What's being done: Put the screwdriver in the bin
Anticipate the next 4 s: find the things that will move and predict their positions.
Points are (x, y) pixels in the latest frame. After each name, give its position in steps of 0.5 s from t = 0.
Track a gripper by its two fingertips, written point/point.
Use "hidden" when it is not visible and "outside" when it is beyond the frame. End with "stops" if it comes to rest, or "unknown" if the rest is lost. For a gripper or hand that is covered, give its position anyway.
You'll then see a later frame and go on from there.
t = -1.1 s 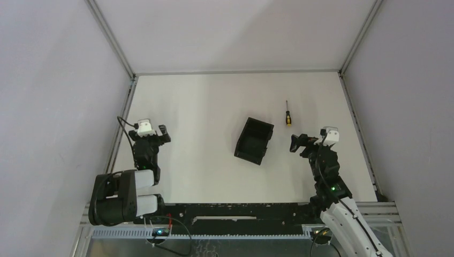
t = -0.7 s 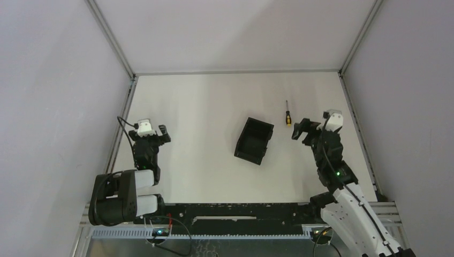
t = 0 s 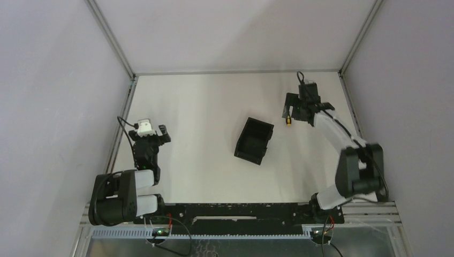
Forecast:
yellow and black screwdriver: (288, 114) (289, 113) (290, 111) (268, 128) (254, 140) (252, 143) (253, 144) stops
right gripper: (284, 117)/(295, 119) (281, 114)/(295, 116) (288, 113)/(293, 114) (266, 129)/(271, 131) (252, 141)/(257, 141) (250, 145)/(255, 145) (246, 143)/(261, 144) (262, 134)/(281, 138) (304, 130)/(317, 136)

